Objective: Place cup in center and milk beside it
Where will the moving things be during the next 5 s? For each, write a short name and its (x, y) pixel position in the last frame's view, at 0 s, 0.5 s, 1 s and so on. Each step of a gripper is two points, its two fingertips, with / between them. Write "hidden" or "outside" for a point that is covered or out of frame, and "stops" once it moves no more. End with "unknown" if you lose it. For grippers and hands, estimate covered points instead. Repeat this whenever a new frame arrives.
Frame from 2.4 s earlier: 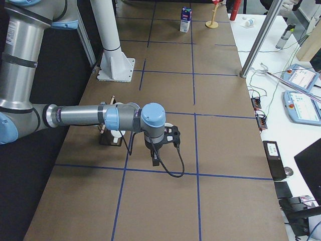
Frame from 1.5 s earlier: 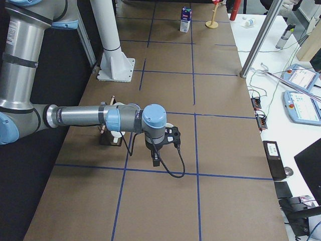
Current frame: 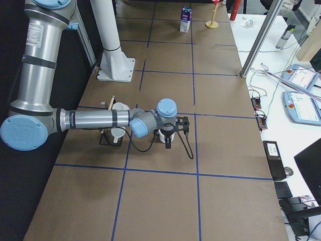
white cup: (167, 133) (167, 133) (169, 121) (173, 100) (176, 81) (180, 78) (184, 74) (187, 72) (187, 72) (187, 72) hidden
robot's left gripper: outside outside outside outside outside outside outside outside outside outside (185, 1)/(182, 5)
robot's right gripper: (168, 131)/(169, 146) (170, 130)/(171, 144) (170, 132)/(171, 140) (175, 113)/(175, 114) (178, 82)/(178, 83) (187, 74)/(187, 74) (187, 73)/(187, 74) (187, 73)/(187, 74) (190, 64)/(190, 71) (193, 71)/(193, 83) (184, 95)/(184, 108)

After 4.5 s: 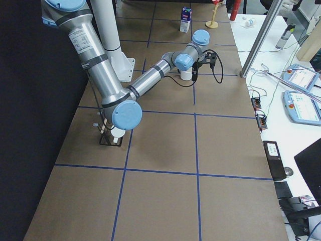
blue and white milk carton: (186, 20) (186, 20) (186, 20) (186, 19) (186, 19) (186, 19) (185, 23) (183, 35) (184, 46) (186, 57) (186, 58)
robot's left gripper: outside (185, 1)/(182, 4) (188, 6)/(185, 10) (189, 8)/(187, 12) (189, 11)/(186, 15) (188, 12)/(186, 15) (188, 10)/(187, 12) (184, 28)/(184, 30) (189, 43)/(190, 46) (187, 49)/(188, 53) (187, 51)/(187, 54)
robot's right gripper: (194, 69)/(193, 81) (184, 94)/(185, 107) (182, 99)/(183, 112) (181, 100)/(182, 114) stops

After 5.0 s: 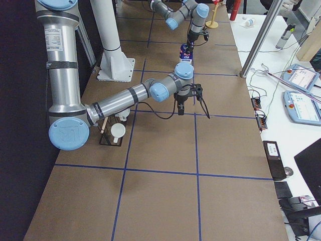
robot's left gripper: (187, 51)/(187, 54) (187, 51)/(187, 54) (188, 47)/(189, 53) (189, 33)/(189, 39) (190, 17)/(188, 23) outside/(188, 3) outside outside outside outside outside
robot's right gripper: (179, 101)/(180, 114) (179, 101)/(180, 114) (179, 101)/(180, 114) (179, 101)/(180, 114) (181, 108)/(184, 122) (183, 122)/(188, 137) (176, 139)/(182, 156) (169, 149)/(172, 167) (168, 152)/(171, 170) (168, 151)/(172, 168) (169, 150)/(172, 168)

